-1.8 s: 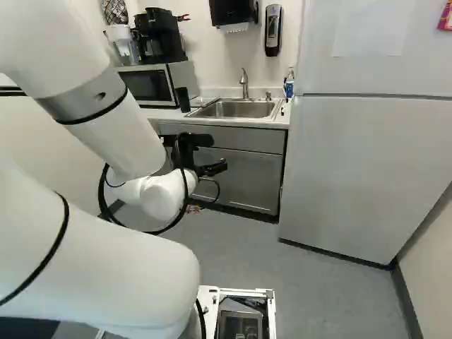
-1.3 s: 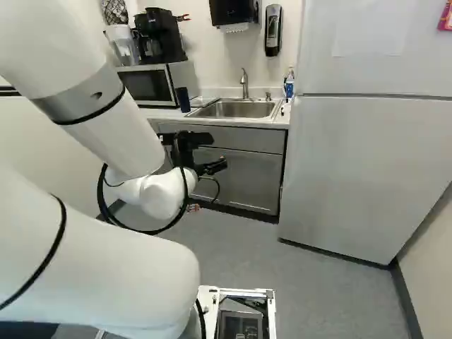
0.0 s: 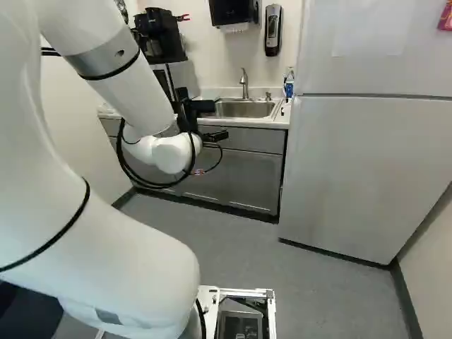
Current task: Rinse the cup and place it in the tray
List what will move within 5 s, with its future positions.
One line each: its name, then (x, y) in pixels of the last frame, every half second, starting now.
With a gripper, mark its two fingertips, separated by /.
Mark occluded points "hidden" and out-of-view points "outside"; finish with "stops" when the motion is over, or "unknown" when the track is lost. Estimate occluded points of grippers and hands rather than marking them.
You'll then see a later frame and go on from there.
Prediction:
black robot gripper: (227, 133)/(189, 131) (226, 124)/(189, 122) (225, 114)/(187, 112) (224, 105)/(186, 103) (222, 98)/(185, 96) (221, 92)/(184, 91) (220, 87)/(182, 86) (218, 82)/(181, 81) (217, 77)/(180, 76) (217, 72)/(179, 71) (216, 66)/(179, 65)

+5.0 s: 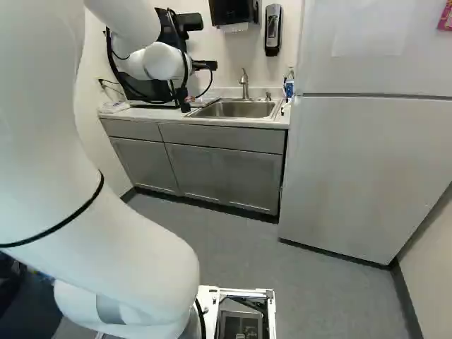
dark blue cup: (183, 100) (179, 101) (176, 103) (173, 106) (169, 109) (173, 111) (164, 114) (156, 117) stops
metal faucet handle: (244, 72) (242, 72) (241, 73) (242, 74) (244, 75) (254, 75) (250, 76) (245, 78) stops
black robot gripper: (216, 66)/(179, 65) (216, 66)/(179, 65) (216, 66)/(179, 65) (216, 66)/(179, 65) (216, 66)/(179, 65) (216, 66)/(179, 65) (216, 66)/(179, 65) (217, 66)/(179, 65) (218, 66)/(182, 65) (219, 66)/(184, 65) (229, 70)/(195, 69)

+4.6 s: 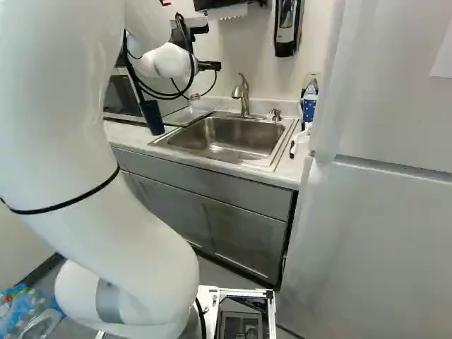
black robot gripper: (220, 66)/(186, 66) (231, 71)/(198, 69) (239, 75)/(208, 72) (241, 75)/(212, 73) (244, 73)/(215, 71) (245, 72)/(216, 70) (245, 72)/(216, 69) (246, 73)/(215, 71) (248, 77)/(214, 73) (253, 83)/(216, 78) (255, 94)/(216, 89)

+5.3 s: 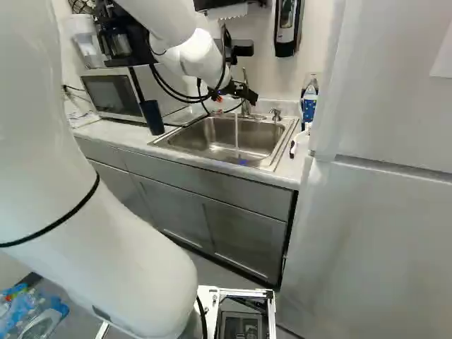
black robot gripper: (255, 102)/(215, 97) (252, 114)/(212, 109) (252, 115)/(212, 109) (241, 115)/(200, 110) (229, 115)/(188, 111) (218, 113)/(177, 111) (207, 112)/(166, 111) (196, 112)/(156, 111) (186, 111)/(146, 111) (179, 111)/(140, 112) (173, 111)/(134, 112)

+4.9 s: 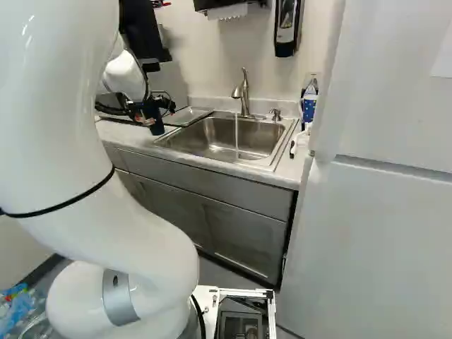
black robot gripper: (174, 111)/(135, 112) (170, 110)/(133, 112) (169, 110)/(132, 112) (170, 110)/(133, 112) (170, 110)/(134, 112) (170, 110)/(134, 112) (170, 111)/(135, 113) (171, 113)/(136, 114) (169, 115)/(138, 117) (163, 114)/(144, 116) (166, 109)/(147, 110)

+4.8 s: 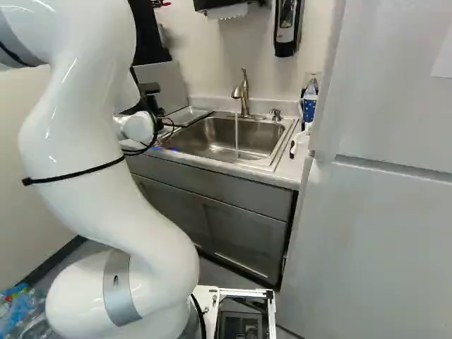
dark blue cup: (153, 113) (160, 107) (170, 104) (180, 103) (191, 107) (201, 111) (214, 119) (225, 125) (233, 128) stops
black robot gripper: (164, 112)/(145, 113) (170, 106)/(151, 107) (180, 103)/(160, 103) (191, 102)/(171, 102) (201, 106)/(182, 106) (212, 110)/(192, 109) (224, 118)/(205, 117) (235, 125)/(216, 123) (243, 128)/(224, 126) stops

